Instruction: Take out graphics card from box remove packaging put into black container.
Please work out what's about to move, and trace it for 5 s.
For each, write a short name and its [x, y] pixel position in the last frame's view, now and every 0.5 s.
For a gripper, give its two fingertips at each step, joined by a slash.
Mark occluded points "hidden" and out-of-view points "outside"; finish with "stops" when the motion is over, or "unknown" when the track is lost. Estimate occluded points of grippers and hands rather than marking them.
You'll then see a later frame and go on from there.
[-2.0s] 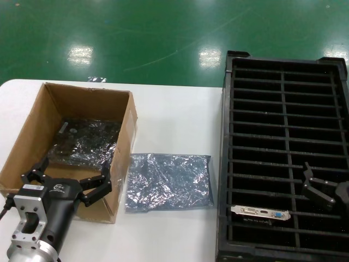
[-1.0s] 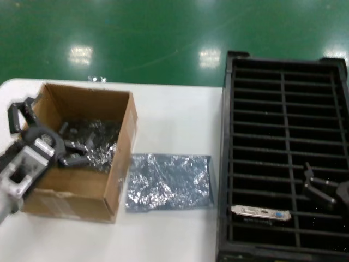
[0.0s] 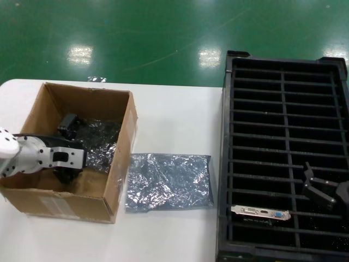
graphics card: [85, 142] [85, 142] [85, 142] [85, 141] [86, 138] [86, 130] [78, 114] [67, 100] [72, 101] [99, 123] [104, 127]
translucent antistatic bag: [86, 144] [86, 144] [86, 144] [86, 142] [88, 138] [89, 129] [86, 112] [79, 96] [87, 96] [114, 122] [119, 127]
robot's left gripper: [84, 124]/[80, 169] [87, 123]/[83, 166] [86, 115]/[81, 154] [87, 121]/[84, 146] [87, 129]/[85, 139] [83, 125]/[83, 129] [74, 107]/[74, 110] [61, 87]/[61, 90] [56, 79]/[57, 82] [93, 115]/[94, 119] [94, 116]/[94, 119]
robot's right gripper: [303, 166]/outside [303, 166]/outside [303, 166]/outside [303, 166]/outside [303, 166]/outside [303, 166]/outside [303, 166]/outside [303, 166]/outside [303, 166]/outside [303, 166]/outside [278, 158]/[337, 147]

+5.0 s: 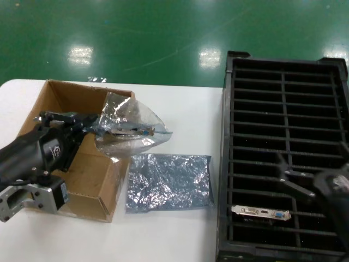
translucent antistatic bag: [119, 127] [119, 127] [119, 127] [119, 127] [119, 127] [119, 127] [116, 129] [109, 133] stops
robot's right gripper: [278, 158]/[337, 147] [205, 197]/[251, 158] [176, 193]/[208, 160] [147, 199]/[165, 177] [133, 171]/[138, 165] [132, 143]/[134, 141] [129, 132]/[130, 130] [120, 144]/[125, 136] [123, 145]/[130, 135] [120, 144]/[123, 139] [117, 150]/[122, 141]

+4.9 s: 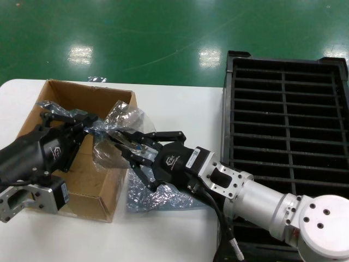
graphics card: [104, 130] [105, 128] [105, 128] [105, 128] [105, 128] [107, 129] [109, 130] [109, 131] [109, 132] [111, 134] [132, 138]
translucent antistatic bag: [111, 133] [116, 133] [116, 133] [115, 133] [110, 132] [106, 133] [104, 136] [105, 137] [106, 139] [106, 140] [112, 138]
robot's right gripper: [118, 148]/[122, 141] [114, 146]/[121, 135] [108, 160]/[130, 127] [110, 152]/[128, 127] [113, 142]/[120, 132] [120, 140]/[124, 133] [104, 152]/[108, 145] [101, 155]/[105, 147] [116, 144]/[120, 137] [119, 149]/[123, 142] [135, 152]/[140, 144]

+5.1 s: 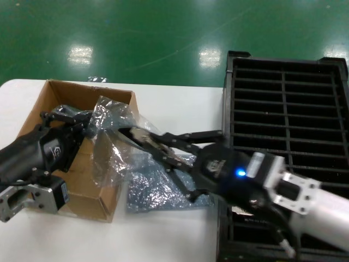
graphics card: [136, 139] [200, 151] [261, 157] [260, 170] [259, 183] [269, 187] [270, 194] [267, 199] [267, 199] [271, 195] [273, 192]
translucent antistatic bag: [113, 138] [118, 134] [127, 130] stops
robot's right gripper: [146, 152]/[150, 144] [209, 160]/[214, 152] [268, 162]/[274, 155] [267, 161]/[273, 154] [252, 181]/[255, 173] [267, 191]/[268, 183] [268, 196]/[268, 188] [262, 201]/[262, 193] [259, 203]/[259, 195] [263, 197]/[263, 190] [269, 190]/[269, 182]

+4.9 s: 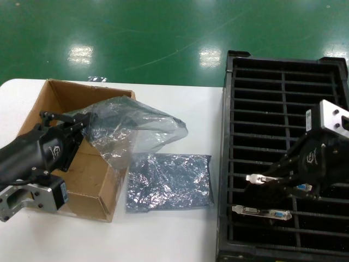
graphics card: [273, 192] [273, 195] [273, 201] [272, 198] [272, 191] [276, 186] [272, 190] [269, 195] [267, 196] [266, 197] [264, 198]
translucent antistatic bag: [127, 129] [127, 129] [127, 129] [127, 129] [127, 129] [128, 128] [128, 128] [128, 128] [139, 132] [152, 137] [166, 141]
robot's left gripper: [94, 116]/[94, 119] [94, 116]/[94, 119] [94, 116]/[94, 119] [94, 116]/[94, 119] [94, 116]/[94, 119] [94, 116]/[94, 119] [94, 116]/[94, 119] [94, 116]/[94, 119] [94, 116]/[94, 119] [103, 119]/[104, 122] [146, 152]/[148, 155]
robot's right gripper: [268, 190]/[268, 182] [269, 196]/[269, 188] [268, 202]/[267, 194] [269, 200]/[269, 193] [271, 192]/[270, 185] [271, 183]/[271, 176] [269, 192]/[269, 185] [263, 198]/[263, 191] [263, 199]/[263, 179] [267, 206]/[268, 163] [271, 212]/[272, 155]

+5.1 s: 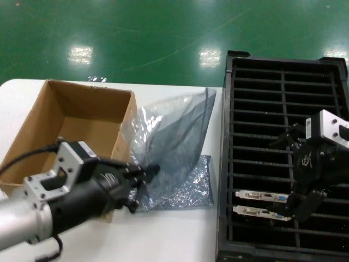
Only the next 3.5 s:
translucent antistatic bag: [168, 142] [184, 175] [184, 173] [181, 164] [174, 162] [172, 159] stops
robot's left gripper: [153, 165]/[155, 167] [171, 194]/[173, 197] [160, 185]/[168, 192] [133, 170]/[152, 184] [116, 135]/[150, 163] [80, 57]/[117, 116] [93, 67]/[135, 122] [96, 78]/[145, 126]
robot's right gripper: [271, 213]/[272, 154] [272, 214]/[273, 153] [272, 214]/[273, 153] [272, 214]/[273, 153] [272, 214]/[273, 153] [270, 214]/[271, 153] [229, 201]/[240, 141] [203, 178]/[228, 123]

